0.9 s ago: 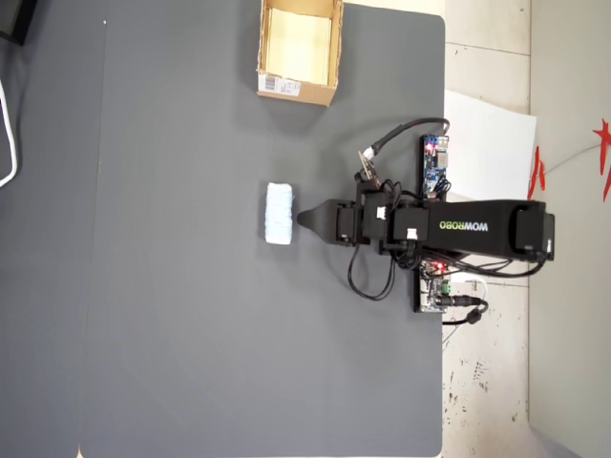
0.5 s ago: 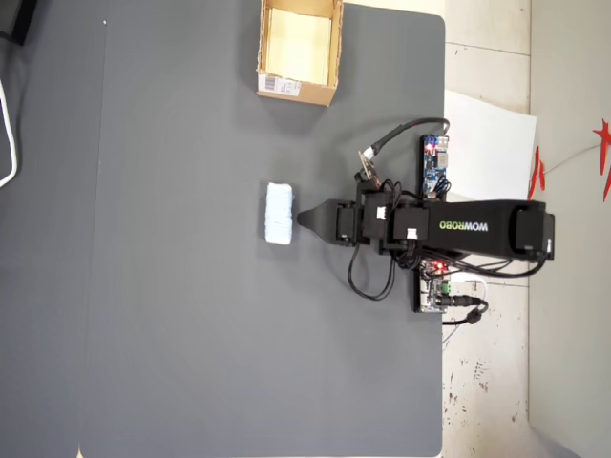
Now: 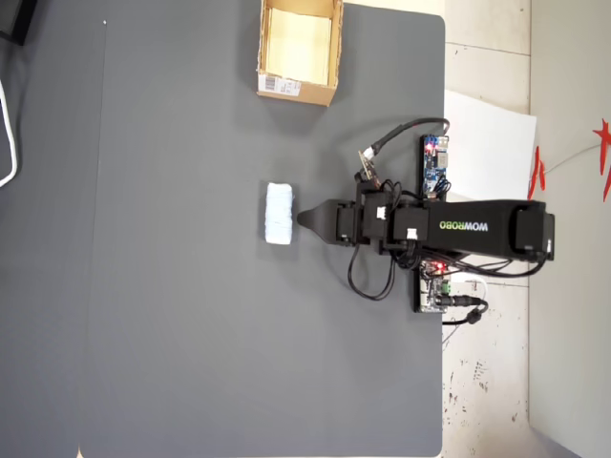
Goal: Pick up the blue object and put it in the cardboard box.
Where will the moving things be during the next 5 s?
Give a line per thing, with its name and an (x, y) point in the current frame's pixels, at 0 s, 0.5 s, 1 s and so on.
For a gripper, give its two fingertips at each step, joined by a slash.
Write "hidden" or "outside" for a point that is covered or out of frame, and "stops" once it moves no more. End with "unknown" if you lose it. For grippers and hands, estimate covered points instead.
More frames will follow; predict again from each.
light blue spool of thread: (279, 214) (279, 214) (279, 214) (279, 214) (279, 214) (279, 214) (279, 214) (279, 214) (281, 213) (275, 202) (283, 131)
robot gripper: (298, 219)/(303, 219) (298, 219)/(303, 219) (298, 219)/(303, 219) (298, 219)/(303, 219) (298, 219)/(303, 219) (298, 218)/(304, 219) (286, 216)/(304, 217) (266, 213)/(303, 216) (266, 212)/(294, 214) (262, 204)/(284, 206) (274, 124)/(291, 139)

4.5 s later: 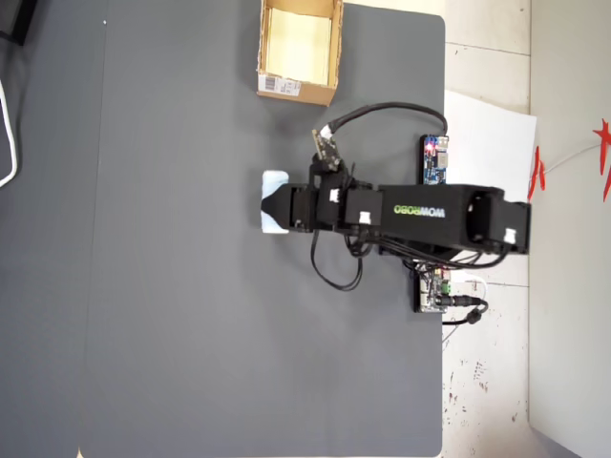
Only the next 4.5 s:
light blue spool of thread: (275, 202) (283, 131) (291, 59) (298, 32) (295, 51) stops
robot gripper: (262, 204)/(284, 206) (274, 124)/(291, 139) (287, 44)/(297, 71) (298, 9)/(305, 43) (299, 36)/(306, 67) (292, 147)/(298, 159) (292, 221)/(297, 222) (295, 222)/(300, 223) stops

